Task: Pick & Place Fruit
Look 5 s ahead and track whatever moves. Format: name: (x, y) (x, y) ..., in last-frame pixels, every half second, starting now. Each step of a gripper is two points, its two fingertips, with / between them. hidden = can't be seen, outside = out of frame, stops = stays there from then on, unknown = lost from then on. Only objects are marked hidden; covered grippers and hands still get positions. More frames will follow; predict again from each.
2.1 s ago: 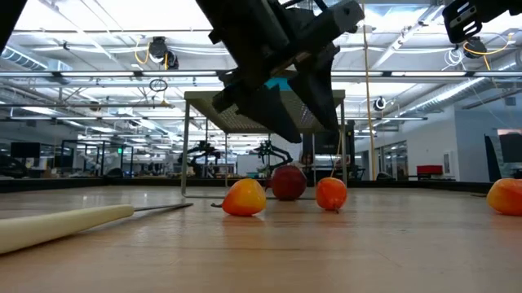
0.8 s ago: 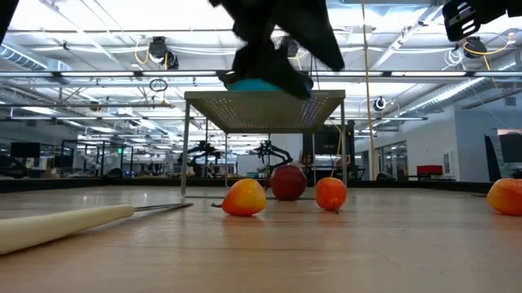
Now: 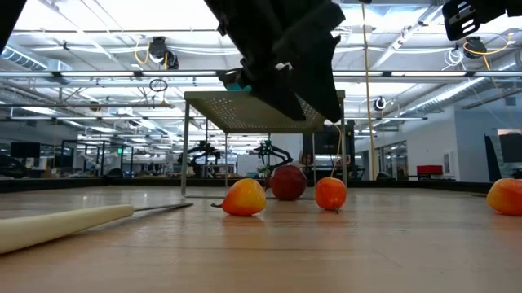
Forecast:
dark red pomegranate: (288, 182) (288, 182) (288, 182) (288, 182) (288, 182) (290, 182) (297, 184) (303, 178) (305, 123) (307, 40) hidden
robot's left gripper: (305, 119)/(337, 118) (302, 138)/(335, 142) (295, 160)/(330, 168) (294, 159)/(330, 167) (290, 155)/(328, 164) (287, 167)/(326, 176) (293, 180)/(329, 188) (305, 183)/(326, 186) (309, 126)/(333, 117) (304, 50)/(329, 26) outside

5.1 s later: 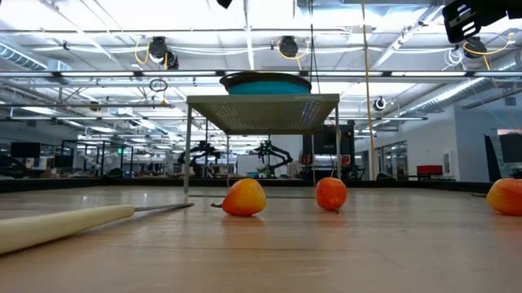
dark red pomegranate: hidden hidden hidden hidden hidden hidden hidden hidden (298, 16) (283, 30) hidden
robot's left gripper: outside outside outside outside outside outside outside outside outside (282, 46)/(294, 35) (266, 33)/(276, 30)
robot's right gripper: outside outside outside (457, 0)/(457, 0) (457, 0)/(457, 0) (458, 1)/(458, 1) (459, 11)/(459, 11) (459, 10)/(459, 10) (459, 9)/(459, 9) (459, 9)/(459, 9) (445, 17)/(445, 17)

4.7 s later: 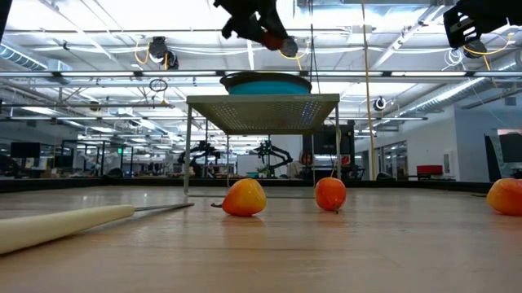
robot's left gripper: (274, 43)/(286, 37) (262, 35)/(272, 32) (263, 59)/(273, 55) (264, 87)/(273, 84) (263, 92)/(272, 88) (265, 93)/(274, 88) (263, 93)/(275, 88) (254, 58)/(268, 50) (261, 15)/outside outside outside
robot's right gripper: (458, 10)/(458, 10) (444, 17)/(444, 17) (444, 18)/(444, 18) (444, 20)/(444, 20) stops

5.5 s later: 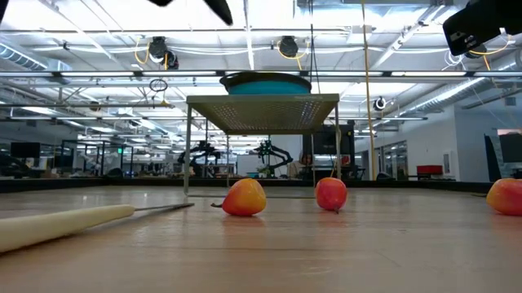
yellow-orange pear: (244, 198) (244, 198) (244, 198) (244, 198) (244, 198) (243, 197) (253, 179) (279, 81) hidden hidden hidden
robot's left gripper: (227, 21)/outside (238, 81)/(266, 62) (229, 108)/(244, 94) (248, 165)/(238, 176) (250, 203)/(233, 220) (252, 212)/(241, 221) (254, 206)/(249, 211) (297, 62)/(306, 43) outside outside outside

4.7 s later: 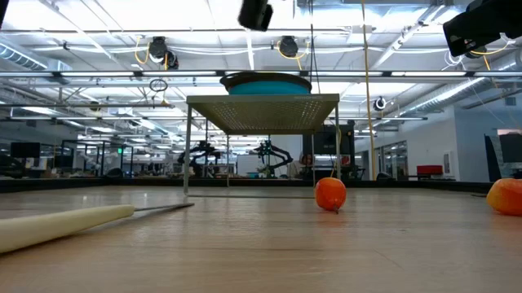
yellow-orange pear: hidden hidden hidden hidden (292, 21) (272, 46) hidden hidden hidden hidden hidden
robot's left gripper: outside outside outside outside (292, 31)/(301, 25) (269, 53)/(274, 55) (258, 73)/(264, 72) (254, 82)/(260, 78) (254, 82)/(260, 78) (252, 83)/(261, 77) (248, 68)/(259, 60)
robot's right gripper: (447, 32)/(447, 32) (447, 32)/(447, 32) (447, 32)/(447, 32) (447, 32)/(447, 32) (447, 32)/(447, 32) (447, 32)/(447, 32) (447, 32)/(447, 32) (447, 32)/(447, 32) (447, 32)/(447, 32) (447, 32)/(447, 32) (445, 21)/(445, 21)

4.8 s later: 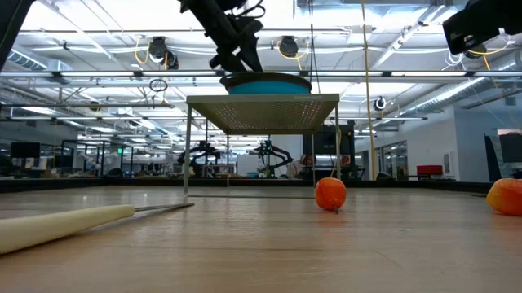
robot's left gripper: (251, 81)/(261, 75) (241, 44)/(251, 32) (229, 26)/(240, 7) (231, 5)/outside (246, 18)/outside (210, 31)/(211, 1) (166, 39)/(159, 9) (142, 63)/(131, 37) (132, 70)/(119, 45) (130, 72)/(117, 48) (130, 74)/(116, 49)
robot's right gripper: (446, 27)/(446, 27) (446, 21)/(446, 21) (446, 20)/(446, 20) (477, 13)/(477, 13) (480, 56)/(480, 56) (488, 94)/(488, 94) (460, 81)/(460, 81) (487, 97)/(487, 97) (499, 104)/(496, 108) (508, 111)/(498, 126) (508, 122)/(497, 137)

